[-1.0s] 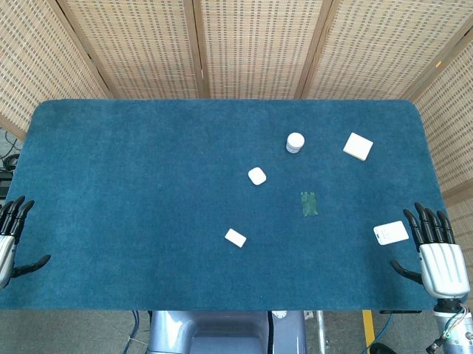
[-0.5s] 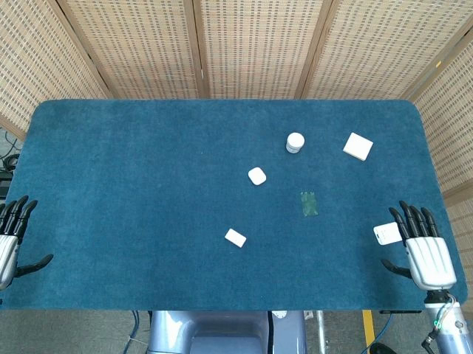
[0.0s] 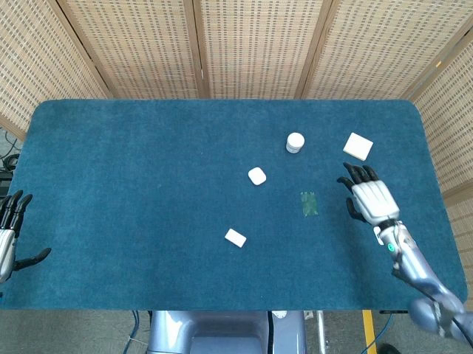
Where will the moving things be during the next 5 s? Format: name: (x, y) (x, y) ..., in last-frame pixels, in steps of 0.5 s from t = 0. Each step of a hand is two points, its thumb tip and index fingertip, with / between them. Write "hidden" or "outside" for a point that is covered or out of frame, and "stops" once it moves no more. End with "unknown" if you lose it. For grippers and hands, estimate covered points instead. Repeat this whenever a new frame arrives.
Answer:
green tape strip: (309, 204) (309, 204) (309, 204) (309, 204) (309, 204) (309, 204) (309, 204) (309, 204) (309, 204) (309, 204) (306, 221)
right robot hand: (348, 198)/(338, 180) (325, 184)/(319, 174) (313, 193)/(307, 185) (312, 195)/(308, 188) (307, 194)/(305, 187) (308, 195)/(299, 170) (313, 191)/(310, 177) (312, 193)/(310, 181) (311, 194)/(310, 185) (309, 195)/(308, 186) (307, 216)/(306, 205)

